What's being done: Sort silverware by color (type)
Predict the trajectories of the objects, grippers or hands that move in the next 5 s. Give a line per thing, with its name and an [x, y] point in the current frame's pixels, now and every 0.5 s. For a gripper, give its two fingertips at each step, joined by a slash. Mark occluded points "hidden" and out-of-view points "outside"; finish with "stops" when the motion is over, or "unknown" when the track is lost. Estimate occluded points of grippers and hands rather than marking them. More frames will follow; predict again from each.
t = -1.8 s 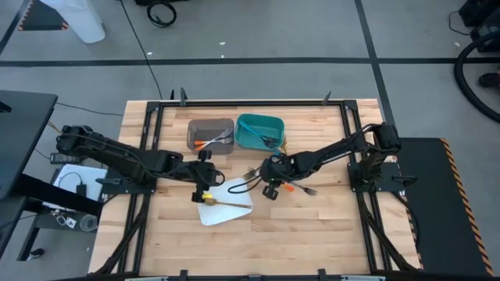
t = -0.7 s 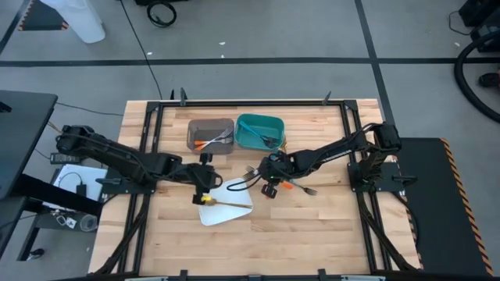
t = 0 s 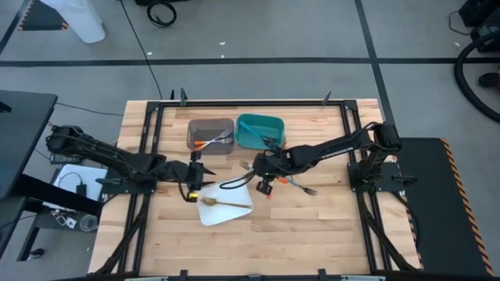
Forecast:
orange-handled fork: [264, 172] [257, 164] [248, 153] [237, 140] [235, 133] [230, 126] [227, 128] [219, 134] [212, 140] stops
robot's left gripper: [216, 175]/[215, 183] [208, 171]/[207, 178] [205, 168]/[205, 175] [201, 163]/[202, 170] [199, 161]/[200, 169] [198, 161]/[199, 169] [199, 153]/[201, 160] [212, 144]/[215, 153] [221, 142]/[221, 154] [224, 147]/[223, 158] [224, 155]/[223, 159]
robot's right gripper: [260, 172]/[260, 171] [251, 164]/[251, 163] [243, 151]/[243, 151] [232, 139]/[232, 138] [230, 130]/[230, 130] [226, 125]/[226, 124] [221, 127]/[221, 126] [215, 133]/[215, 133] [210, 144]/[210, 143] [208, 147]/[207, 146] [211, 154]/[211, 153]

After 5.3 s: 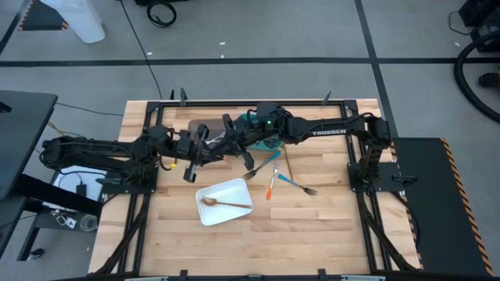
orange-handled fork: [209, 143] [209, 140] [212, 140] [204, 133] [204, 132] [208, 134] [209, 136] [210, 137] [211, 138] hidden hidden
robot's left gripper: [224, 157]/[224, 157] [225, 147]/[225, 148] [222, 148]/[222, 149] [216, 138]/[216, 138] [209, 134]/[209, 134] [205, 137]/[205, 137] [203, 141]/[203, 142] [202, 140]/[203, 142] [212, 135]/[214, 142] [228, 146]/[228, 153] [232, 151]/[232, 158]
robot's right gripper: [211, 153]/[210, 152] [211, 146]/[211, 143] [215, 141]/[215, 134] [224, 147]/[225, 140] [235, 159]/[237, 153] [242, 173]/[244, 168] [244, 181]/[247, 175] [245, 182]/[247, 176] [250, 180]/[252, 174] [265, 180]/[267, 176] [279, 174]/[281, 169]

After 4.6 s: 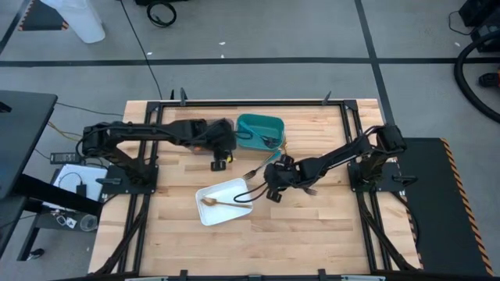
gold fork: [287, 160] [287, 160] [287, 160] [287, 160] [291, 159] [292, 158] [301, 162] [319, 162] [309, 164] [291, 166] [277, 169]
robot's left gripper: [231, 147]/[231, 154] [232, 152]/[232, 158] [228, 154]/[229, 160] [222, 154]/[222, 160] [219, 155]/[220, 162] [218, 156]/[219, 162] [217, 156]/[218, 163] [222, 154]/[223, 160] [229, 157]/[229, 164] [225, 158]/[226, 165] [217, 161]/[217, 168]
robot's right gripper: [268, 180]/[270, 175] [281, 171]/[284, 167] [287, 159]/[290, 155] [286, 157]/[291, 152] [290, 158]/[295, 153] [294, 159]/[298, 156] [302, 163]/[302, 163] [317, 158]/[317, 158] [310, 158]/[311, 157] [288, 164]/[288, 164] [276, 168]/[277, 167]

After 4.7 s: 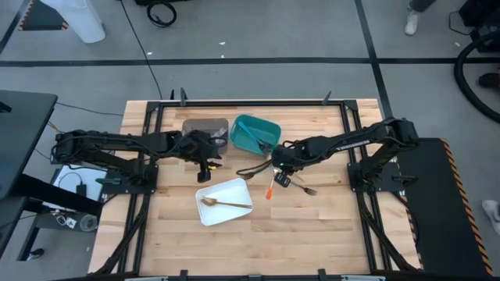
gold fork: [284, 166] [273, 170] [264, 175] [253, 178] [250, 174] [248, 169] [245, 166] [245, 168] [243, 167] [243, 168] [239, 172]
robot's left gripper: [221, 160]/[222, 166] [220, 164]/[220, 171] [219, 167]/[218, 174] [223, 170]/[222, 179] [229, 159]/[228, 168] [235, 156]/[234, 163] [238, 163]/[235, 169] [243, 161]/[240, 165] [243, 158]/[241, 161] [240, 160]/[240, 160] [235, 162]/[235, 163]
robot's right gripper: [282, 167]/[283, 166] [272, 169]/[272, 168] [264, 175]/[265, 175] [252, 178]/[252, 178] [245, 169]/[246, 168] [243, 169]/[243, 168] [244, 165]/[245, 165] [243, 167]/[243, 166] [241, 168]/[241, 168] [241, 167]/[241, 167] [247, 158]/[249, 153]

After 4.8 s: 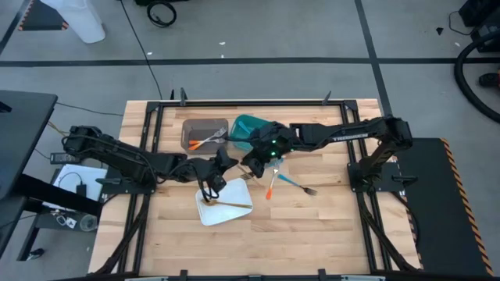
gold fork: [242, 169] [235, 176] [228, 182] [224, 189] [231, 200] [232, 204] [229, 203] [227, 202] [227, 202] [223, 205] [220, 207]
robot's left gripper: [238, 161]/[238, 162] [234, 162]/[233, 163] [224, 174]/[224, 175] [227, 190]/[227, 191] [227, 203]/[228, 205] [227, 205]/[227, 206] [226, 203]/[227, 205] [221, 202]/[221, 203] [221, 201]/[221, 202] [219, 204]/[219, 205] [219, 202]/[219, 208]
robot's right gripper: [241, 164]/[242, 161] [250, 159]/[252, 152] [255, 166]/[259, 159] [267, 182]/[271, 174] [274, 198]/[277, 191] [271, 215]/[273, 207] [277, 220]/[278, 212] [278, 226]/[279, 218] stops

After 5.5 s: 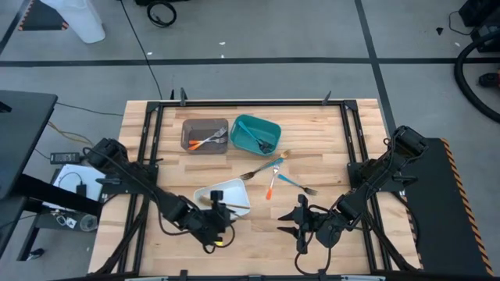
robot's left gripper: [235, 213]/[235, 221] [240, 213]/[240, 221] [241, 211]/[240, 219] [241, 204]/[240, 211] [246, 215]/[246, 223] [251, 213]/[251, 221] [245, 222]/[243, 230] [235, 217]/[233, 225] [227, 199]/[226, 206] [226, 200]/[225, 208] [230, 201]/[229, 209]
robot's right gripper: [278, 228]/[278, 220] [278, 228]/[278, 220] [277, 228]/[278, 220] [277, 228]/[278, 220] [277, 228]/[278, 220] [277, 228]/[278, 220] [277, 228]/[278, 220] [280, 222]/[281, 214] [281, 214]/[282, 207] [271, 203]/[272, 197] [271, 192]/[273, 187]

